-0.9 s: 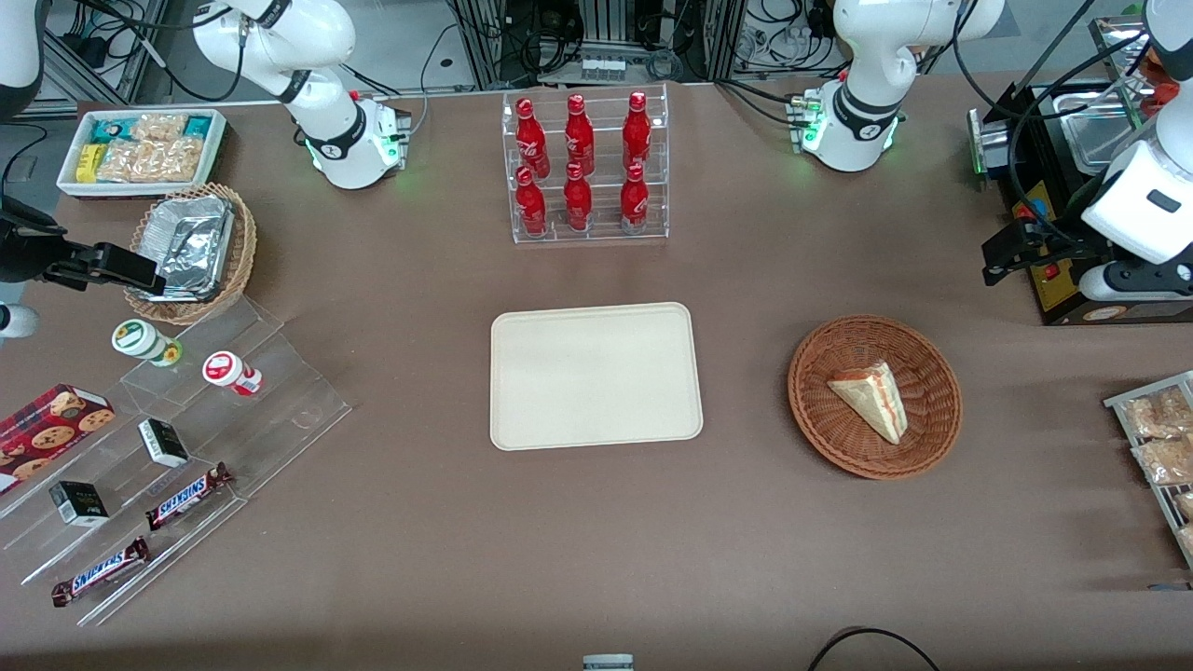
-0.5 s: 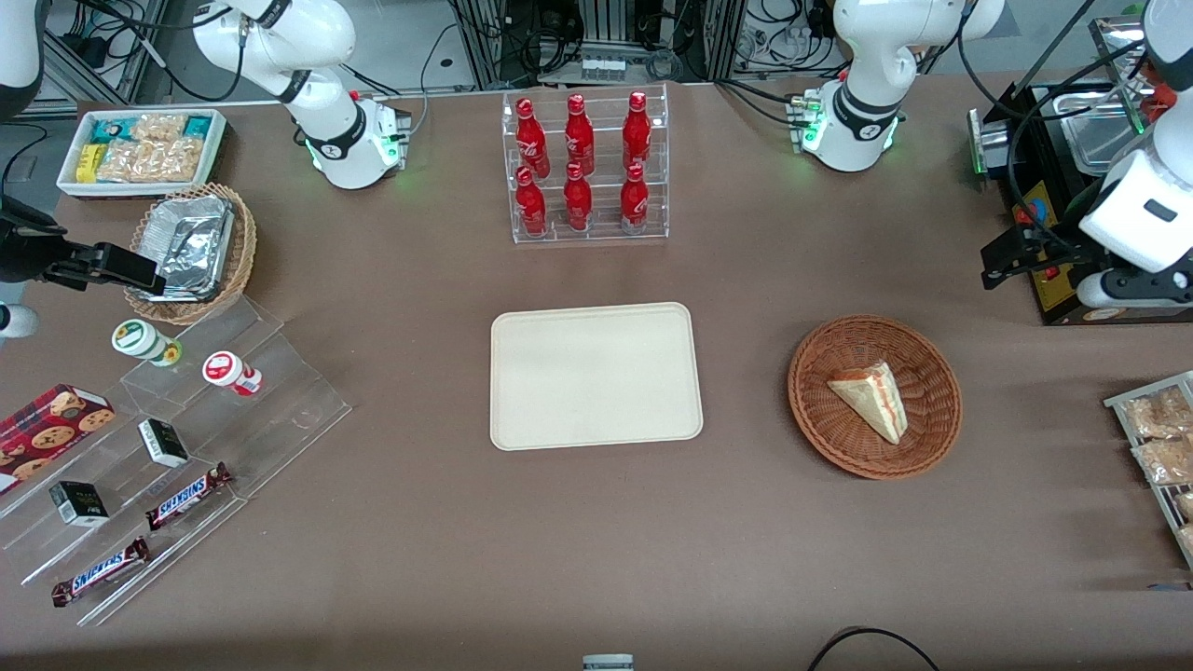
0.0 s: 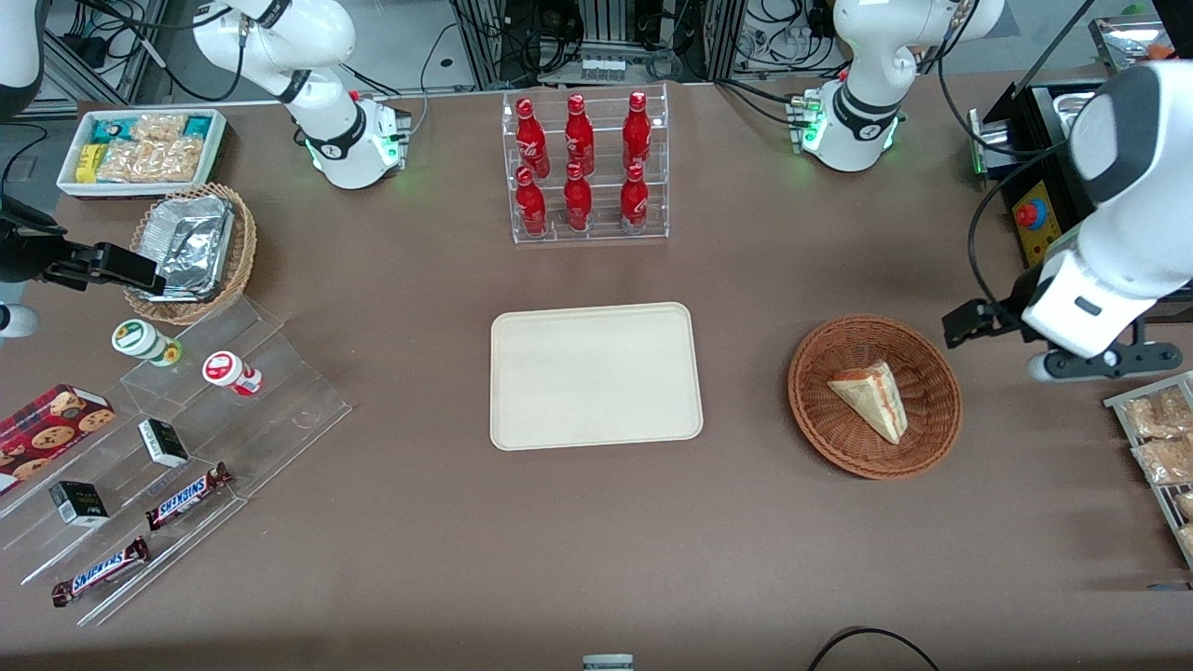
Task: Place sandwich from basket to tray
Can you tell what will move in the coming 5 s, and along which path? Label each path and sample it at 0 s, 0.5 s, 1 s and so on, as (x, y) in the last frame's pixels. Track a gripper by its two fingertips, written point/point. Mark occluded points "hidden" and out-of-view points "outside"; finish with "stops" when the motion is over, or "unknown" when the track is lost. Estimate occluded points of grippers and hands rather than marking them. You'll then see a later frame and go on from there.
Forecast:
triangular sandwich: (872, 399) (872, 399) (872, 399) (872, 399) (872, 399) (872, 399) (879, 402) (890, 396) (795, 387) (695, 384) (623, 376)
gripper: (952, 341)/(1021, 334) (905, 380)/(961, 359) (884, 396)/(929, 370) (871, 392)/(911, 365) (862, 394)/(901, 368) (860, 393)/(887, 375) (873, 392)/(884, 385) (891, 377)/(901, 372) (793, 359)/(805, 356) (679, 348)/(689, 347) (617, 348)/(626, 348)

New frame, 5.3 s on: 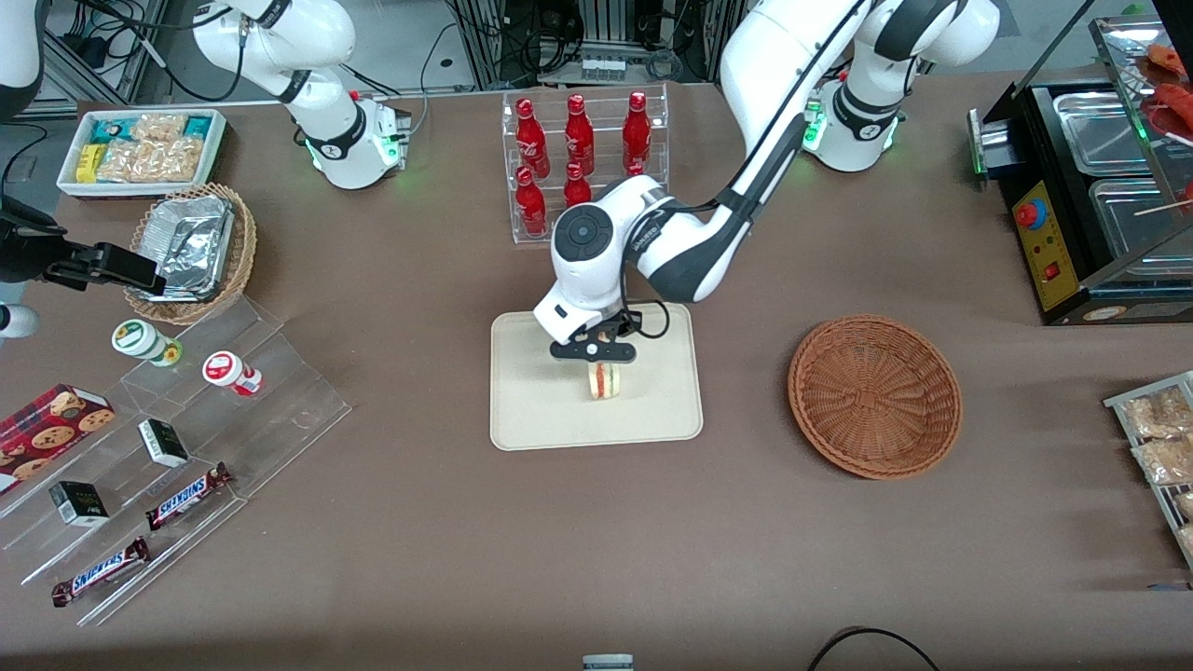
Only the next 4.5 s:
gripper: (600, 339)/(610, 339) (601, 346)/(610, 347) (595, 351)/(609, 351) (571, 352)/(619, 351) (620, 362)/(677, 350) (736, 355)/(801, 337) (860, 334)/(933, 324) (969, 294)/(1051, 297) (974, 300)/(1055, 304) (999, 265)/(1083, 267)

